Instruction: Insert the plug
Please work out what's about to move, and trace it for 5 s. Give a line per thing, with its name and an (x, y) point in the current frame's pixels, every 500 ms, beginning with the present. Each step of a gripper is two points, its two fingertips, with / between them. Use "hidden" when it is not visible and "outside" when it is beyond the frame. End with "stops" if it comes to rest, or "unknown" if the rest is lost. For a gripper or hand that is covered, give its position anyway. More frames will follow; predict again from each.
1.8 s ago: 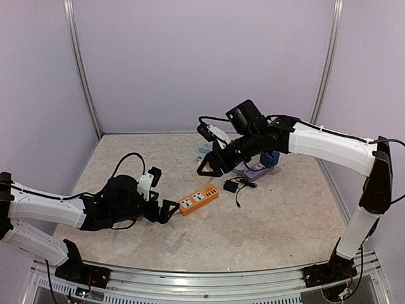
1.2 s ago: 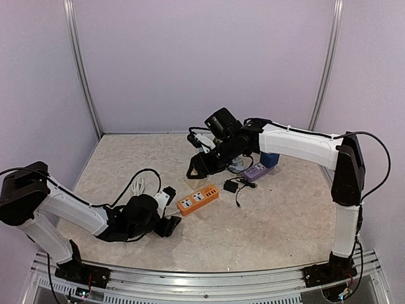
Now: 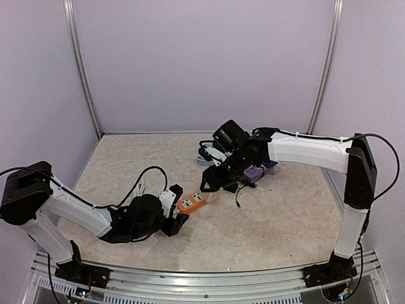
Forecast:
orange power strip: (198, 199) (198, 199) (198, 200) (199, 201) (197, 191) (195, 151) (199, 87) (185, 100) (205, 127) (213, 146) (211, 153)
beige cube plug adapter: (210, 193) (242, 167) (251, 167) (251, 171) (255, 166) (257, 162) (260, 160) (261, 158) (262, 155) (262, 158) (265, 156)
bundled white power cord: (137, 198) (137, 198) (137, 198) (137, 198) (137, 198) (153, 192) (206, 171) (187, 190) (238, 192) (227, 209) (212, 208)
robot's left gripper: (176, 207)/(188, 216) (181, 177)/(196, 189) (195, 192)/(207, 207) (196, 199)/(203, 208) (195, 194)/(202, 201) (186, 145)/(198, 151) (178, 73)/(196, 74) (178, 101)/(196, 98) (197, 138)/(213, 136) (203, 144)/(217, 146) (203, 153)/(213, 159)
robot's right gripper: (203, 189)/(215, 184) (236, 164)/(249, 160) (245, 163)/(258, 160) (245, 169)/(259, 166) (250, 163)/(263, 160) (255, 158)/(268, 155) (256, 157)/(269, 154) (256, 155)/(269, 152) (258, 152)/(271, 149) (258, 154)/(272, 151) (261, 155)/(275, 151)

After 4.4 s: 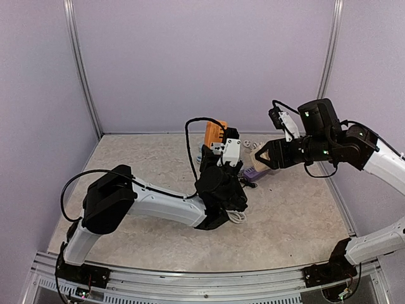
orange power strip: (213, 146) (211, 152) (210, 145) (201, 120) (169, 112) (169, 167) (166, 202) (164, 207) (158, 201) stops
bundled white power cord: (229, 209) (214, 208) (213, 210) (220, 200) (169, 189) (201, 223) (205, 223) (221, 229) stops
robot's left gripper: (205, 147)/(219, 148) (203, 150)/(212, 156) (209, 155)/(225, 152) (181, 133)/(198, 128) (170, 115)/(181, 107) (175, 173)/(183, 162) (164, 212)/(171, 201) (163, 215)/(170, 204) (152, 203)/(168, 182) (112, 191)/(126, 169) (123, 193)/(138, 175)
robot's right gripper: (257, 155)/(271, 152) (261, 154)/(275, 151) (263, 151)/(277, 148) (264, 150)/(279, 147) (262, 152)/(277, 150) (261, 153)/(276, 150) (261, 153)/(275, 151) (259, 155)/(274, 152) (256, 157)/(270, 153) (252, 156)/(266, 152) (251, 156)/(264, 152)

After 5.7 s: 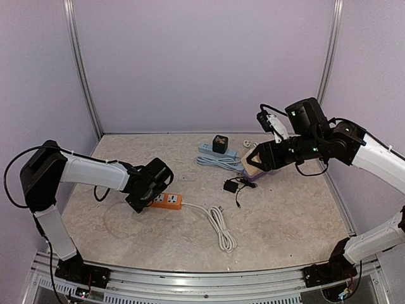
orange power strip: (161, 200) (161, 199) (160, 199) (160, 199) (168, 197) (176, 195) (181, 194) (184, 193) (184, 193) (190, 195) (198, 201)
beige cube plug adapter: (254, 163) (251, 164) (251, 165) (252, 167) (252, 167) (252, 167) (253, 166) (253, 165) (251, 167) (232, 173) (217, 182)
bundled white power cord: (221, 229) (221, 229) (221, 229) (222, 229) (224, 228) (226, 227) (228, 226) (230, 226) (230, 226) (232, 226) (234, 226)
robot's left gripper: (139, 203)/(157, 186) (141, 200)/(160, 184) (128, 186)/(145, 168) (129, 186)/(145, 169) (140, 190)/(157, 175) (154, 191)/(172, 177) (163, 188)/(181, 178) (165, 181)/(181, 175) (169, 169)/(187, 165) (169, 188)/(187, 184) (178, 199)/(196, 197)
robot's right gripper: (249, 159)/(262, 155) (247, 160)/(260, 156) (246, 162)/(258, 158) (247, 164)/(260, 160) (247, 164)/(260, 160) (248, 164)/(260, 160) (248, 163)/(261, 159) (248, 163)/(261, 159) (248, 163)/(261, 159) (227, 171)/(240, 168) (209, 179)/(221, 178)

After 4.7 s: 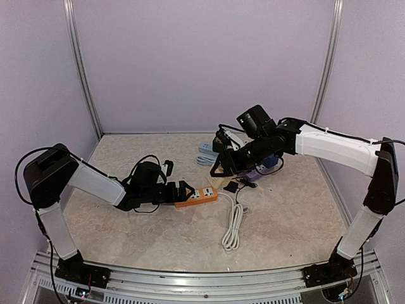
orange power strip: (196, 197) (201, 205) (200, 204) (199, 202) stops
beige cube plug adapter: (219, 176) (215, 187) (217, 188) (217, 188) (215, 188) (214, 189) (213, 189) (211, 189) stops
robot's left gripper: (176, 193)/(194, 191) (180, 205)/(198, 204) (174, 190)/(195, 193) (178, 198)/(196, 210) (178, 199)/(194, 213) (175, 196)/(190, 211) (176, 200)/(189, 214) (180, 203)/(191, 215) stops
robot's right gripper: (213, 173)/(225, 172) (207, 183)/(220, 182) (209, 184)/(222, 181) (209, 185)/(222, 182) (205, 185)/(218, 182) (204, 187)/(217, 183) (205, 188)/(218, 184) (202, 188)/(215, 184) (200, 191)/(214, 187) stops

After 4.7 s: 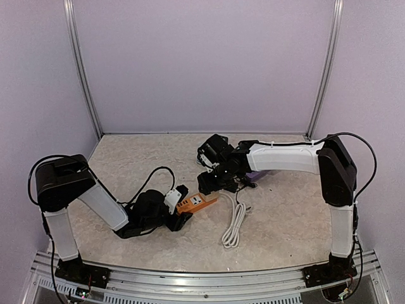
orange power strip: (197, 202) (197, 202) (195, 201) (194, 201) (193, 201) (192, 202) (192, 203) (191, 201) (186, 197) (172, 191) (157, 190)
beige cube plug adapter: (209, 191) (209, 191) (207, 190) (205, 189) (204, 188) (203, 189) (203, 190) (202, 189) (194, 182) (177, 174) (161, 170)
bundled white power cord: (234, 225) (234, 225) (234, 225) (234, 224) (233, 223) (233, 222) (233, 222) (232, 221) (225, 212) (213, 197) (200, 186)
small black charger with cable: (235, 186) (235, 186) (235, 186) (235, 186) hidden hidden hidden hidden (235, 185) (232, 182) (229, 178)
robot's left gripper: (181, 205)/(192, 215) (181, 205)/(192, 215) (180, 205)/(191, 214) (179, 205)/(189, 213) (178, 205)/(188, 213) (177, 205)/(187, 213) (177, 207)/(187, 214) (179, 206)/(189, 214) (172, 202)/(183, 208) (155, 197)/(167, 199) (137, 200)/(160, 203)
robot's right gripper: (200, 192)/(214, 187) (200, 192)/(213, 188) (199, 193)/(212, 188) (198, 195)/(211, 189) (197, 195)/(209, 189) (195, 194)/(208, 188) (195, 203)/(215, 192) (202, 203)/(224, 190) (229, 151)/(254, 141) (234, 166)/(257, 154) (229, 172)/(250, 160)

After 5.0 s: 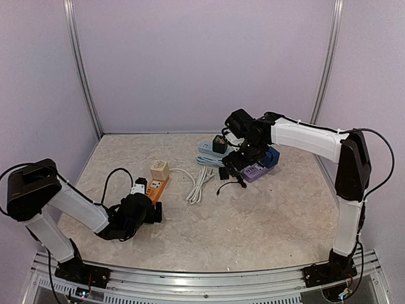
light blue power strip with cord: (218, 155) (218, 155) (218, 155) (218, 155) (218, 154) (217, 154) (217, 154) (212, 157) stops
dark green cube plug adapter: (220, 144) (220, 144) (220, 144) (220, 144) (220, 144) (219, 144) (219, 144) (214, 146) stops
robot's left gripper: (136, 200)/(160, 203) (97, 174)/(120, 165) (103, 174)/(129, 167) (116, 178)/(141, 172) (114, 183)/(139, 175) (115, 186)/(140, 180) (115, 187)/(140, 181) (116, 188)/(141, 183) (154, 167)/(181, 169) (186, 173)/(209, 178) (182, 190)/(193, 192)
robot's right gripper: (229, 172)/(250, 160) (223, 164)/(243, 152) (221, 147)/(242, 138) (214, 143)/(233, 138) (211, 148)/(229, 142) (213, 148)/(227, 143) (213, 148)/(226, 143) (213, 153)/(221, 147) (210, 166)/(217, 161) (212, 161)/(223, 154) (217, 162)/(228, 155)

